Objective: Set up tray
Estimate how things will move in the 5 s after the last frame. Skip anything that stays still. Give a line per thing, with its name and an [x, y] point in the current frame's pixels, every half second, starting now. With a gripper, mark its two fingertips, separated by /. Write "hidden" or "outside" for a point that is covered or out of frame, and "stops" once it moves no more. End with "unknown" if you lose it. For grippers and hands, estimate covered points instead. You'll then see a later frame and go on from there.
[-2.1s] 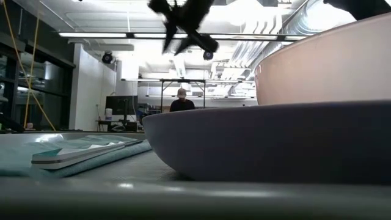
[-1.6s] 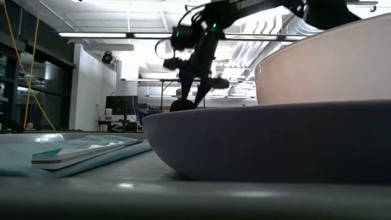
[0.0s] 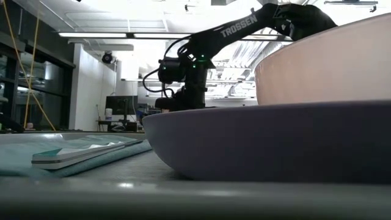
iridescent metal fork: hidden hidden hidden hidden [182, 97] [173, 48] hidden [45, 37] [52, 70] [60, 103] [65, 120]
robot's left gripper: [82, 2]/outside [82, 3]/outside [79, 5]/[68, 1] [78, 6]/[67, 1] [76, 7]/[65, 3] [76, 6]/[63, 2] stops
robot's right gripper: [181, 151]/[191, 151] [184, 152]/[190, 152] [185, 153]/[187, 153] [186, 146]/[186, 146] [183, 95]/[183, 95] [153, 38]/[153, 38] outside [54, 48]/[54, 48] [89, 89]/[89, 89] [79, 117]/[79, 117] [87, 128]/[87, 128]

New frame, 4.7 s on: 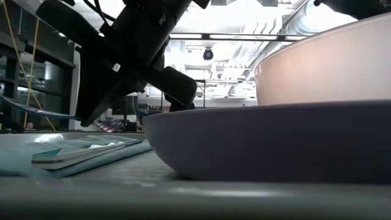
iridescent metal fork: [62, 117] [66, 122] [64, 120] [66, 150] stops
robot's left gripper: [74, 6]/[62, 0] [73, 7]/[61, 1] [72, 8]/[59, 2] [71, 8]/[58, 1] [71, 8]/[57, 2] [70, 9]/[57, 2] [70, 9]/[57, 2] [72, 9]/[62, 2] [128, 30]/[131, 27] [142, 67]/[152, 63] [133, 85]/[146, 82]
robot's right gripper: [80, 123]/[80, 123] [86, 128]/[86, 128] [81, 125]/[81, 125] [75, 122]/[83, 127] [65, 112]/[75, 119] [102, 55]/[109, 61] [152, 77]/[157, 80] [171, 75]/[175, 78] [246, 14]/[249, 15] outside outside

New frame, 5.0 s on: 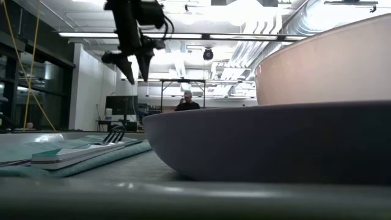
spoon with teal handle: hidden hidden hidden hidden hidden hidden hidden hidden [153, 76] [103, 43] [71, 37]
robot's left gripper: [133, 85]/[146, 82] [143, 111]/[160, 109] [146, 125]/[163, 124] [146, 134]/[164, 134] [146, 143]/[164, 143] [150, 143]/[159, 143] [154, 143]/[154, 143] [154, 136]/[154, 136] [158, 95]/[158, 95] [111, 42]/[111, 42] [77, 31]/[77, 31]

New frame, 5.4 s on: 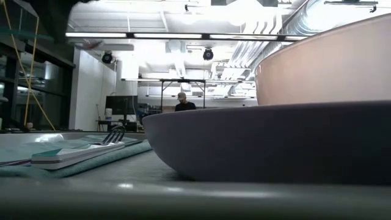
spoon with teal handle: [50, 38] [57, 65] [60, 77] [66, 94] [67, 80] [47, 56] [37, 57] [43, 84] [53, 101] [60, 100] [65, 114]
robot's left gripper: [57, 43]/[57, 43] [65, 69]/[65, 69] [58, 83]/[58, 83] [85, 114]/[85, 114] [81, 86]/[81, 86] [55, 56]/[55, 56] [33, 57]/[33, 57] [51, 85]/[51, 85] [69, 102]/[69, 102] [78, 101]/[78, 101] [80, 117]/[80, 117]

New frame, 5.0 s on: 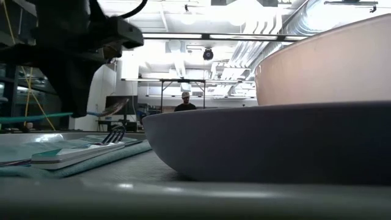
spoon with teal handle: [65, 114] [65, 121] [65, 128] [68, 136] [75, 140] [75, 145] stops
robot's left gripper: [80, 117]/[80, 117] [72, 129]/[72, 129] [75, 132]/[75, 132] [81, 139]/[82, 139] [94, 138]/[107, 135] [110, 101]/[122, 98] [157, 88]/[159, 87] [136, 23]/[137, 22] outside outside outside
robot's right gripper: outside outside outside outside outside outside outside outside outside outside [156, 77]/[156, 77]

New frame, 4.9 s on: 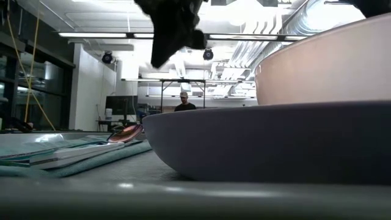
spoon with teal handle: [75, 145] [75, 145] [75, 145] [75, 145] [73, 145] [68, 145] [65, 145] stops
robot's right gripper: [154, 65]/[154, 65] [158, 114]/[158, 114] [155, 117]/[155, 117] [149, 126]/[149, 126] [147, 134]/[147, 134] [133, 131]/[133, 131] [124, 134]/[124, 134] [113, 128]/[113, 128] [101, 125]/[101, 125] [121, 130]/[121, 130] [125, 132]/[125, 132]

